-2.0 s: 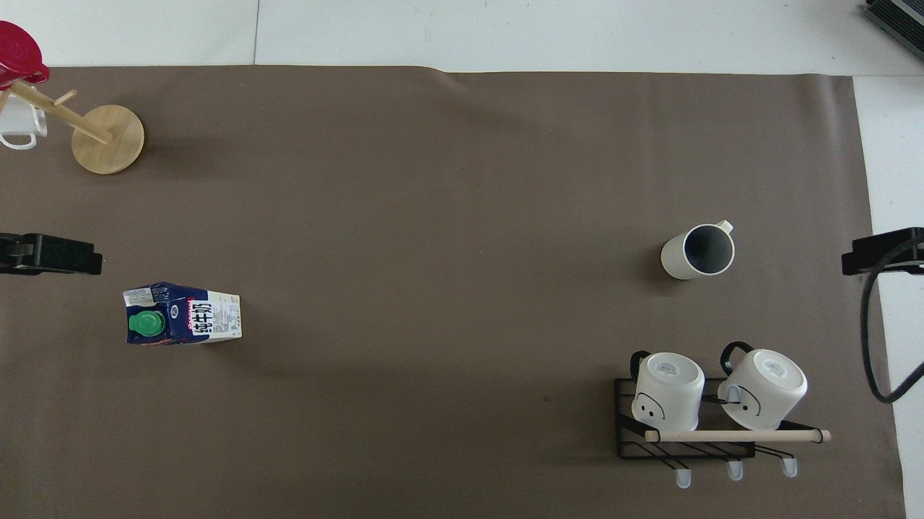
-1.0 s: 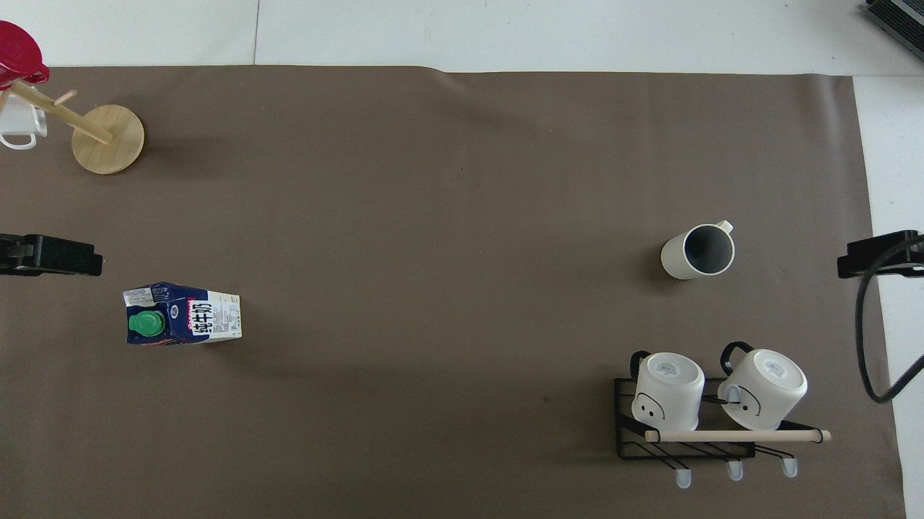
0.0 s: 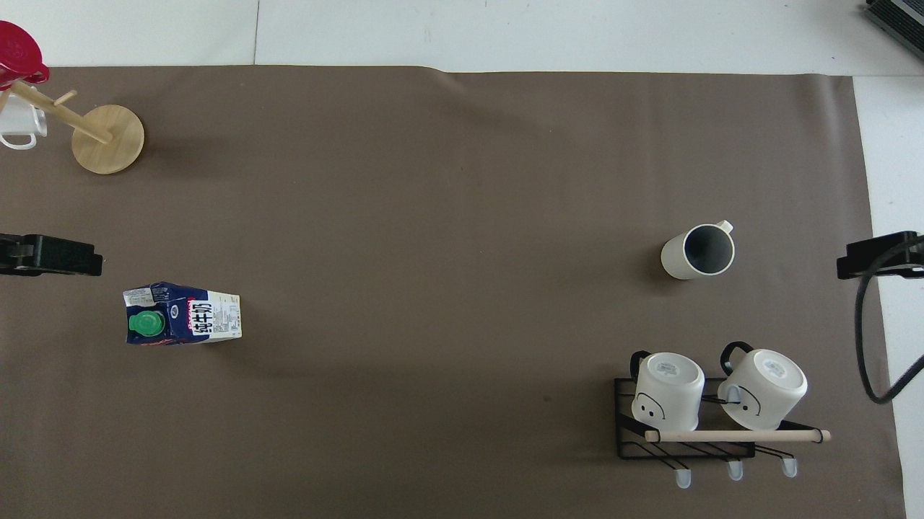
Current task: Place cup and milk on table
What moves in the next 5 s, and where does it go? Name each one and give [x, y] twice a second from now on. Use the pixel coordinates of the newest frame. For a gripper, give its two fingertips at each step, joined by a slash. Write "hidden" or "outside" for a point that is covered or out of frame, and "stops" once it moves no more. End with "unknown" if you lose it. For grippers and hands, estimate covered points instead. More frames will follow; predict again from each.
robot's right gripper: outside/[845, 267] outside/[845, 267] outside/[843, 267] outside/[842, 265] [913, 257]/[829, 253] [818, 245]/[748, 245] [750, 237]/[689, 238] [716, 244]/[662, 244] [708, 252]/[657, 251] [702, 252]/[658, 251] [680, 248]/[668, 248]

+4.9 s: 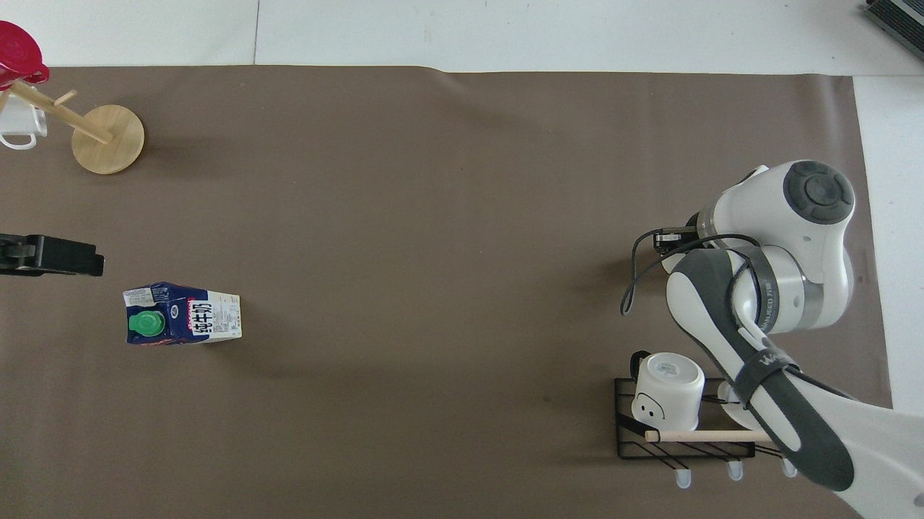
white cup with dark interior: [697, 249] [691, 235] [652, 221] [625, 228] hidden hidden hidden hidden hidden hidden [476, 271]
robot's left gripper: [92, 264]/[5, 264] [91, 264]/[3, 264] [91, 268]/[4, 269] [106, 299]/[22, 300] [136, 318]/[59, 316] [161, 305]/[90, 301] [172, 303]/[104, 299] [186, 308]/[121, 304] [187, 307]/[123, 303] [186, 308]/[130, 307] [182, 308]/[138, 308]
robot's right gripper: [684, 249]/[665, 249] [669, 230]/[667, 230] [630, 217]/[628, 216] [559, 238]/[557, 237] [490, 275]/[488, 274] [466, 274]/[464, 273] [461, 265]/[459, 264] [465, 266]/[460, 263] [478, 270]/[445, 253] [498, 252]/[447, 226] [569, 235]/[510, 214]

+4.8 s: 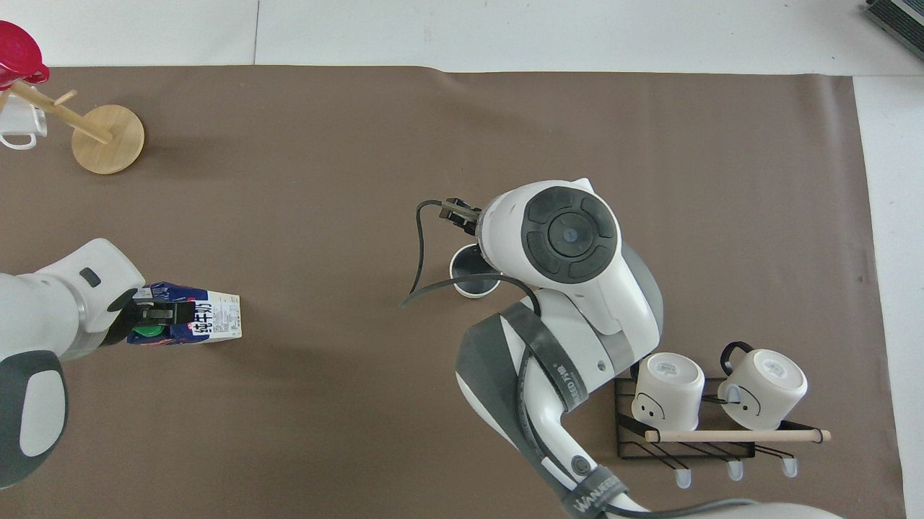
blue milk carton with green cap: [182, 314] [182, 314] [179, 308] [208, 304] [271, 289] [336, 288] [364, 281] [377, 274] stops
robot's left gripper: [183, 308]/[137, 308] [180, 308]/[141, 309] [173, 302]/[138, 304] [224, 296]/[189, 299] [299, 280]/[264, 283] [359, 272]/[326, 276] [380, 268]/[348, 271] [388, 266]/[339, 271] [389, 258]/[326, 265] [322, 251]/[251, 257] [194, 241]/[113, 241]
robot's right gripper: [546, 240]/[489, 217] [639, 225]/[574, 210] [795, 241]/[719, 231] [856, 249]/[778, 241] [914, 250]/[826, 243] [914, 256]/[826, 251] [902, 269]/[816, 264] [907, 268]/[820, 264] stops

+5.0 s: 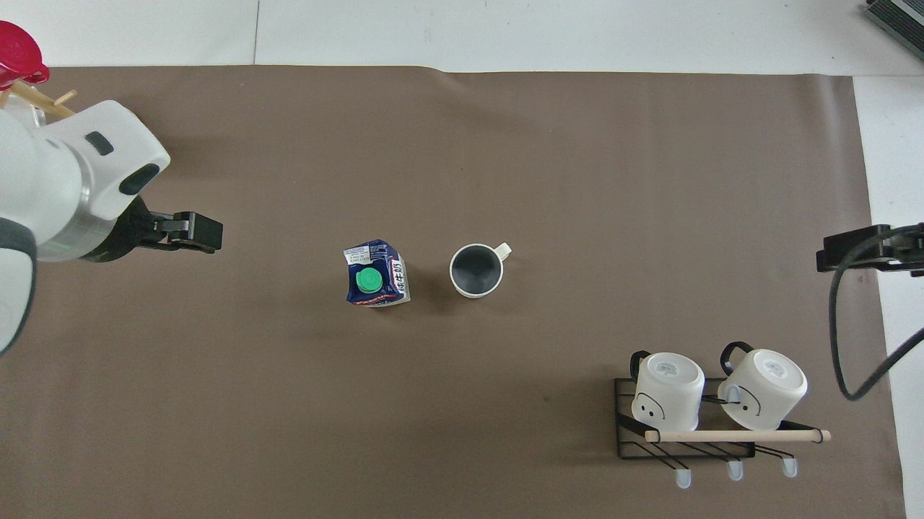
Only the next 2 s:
robot's left gripper: [199, 242]/[118, 241] [127, 244]/[44, 243] stops

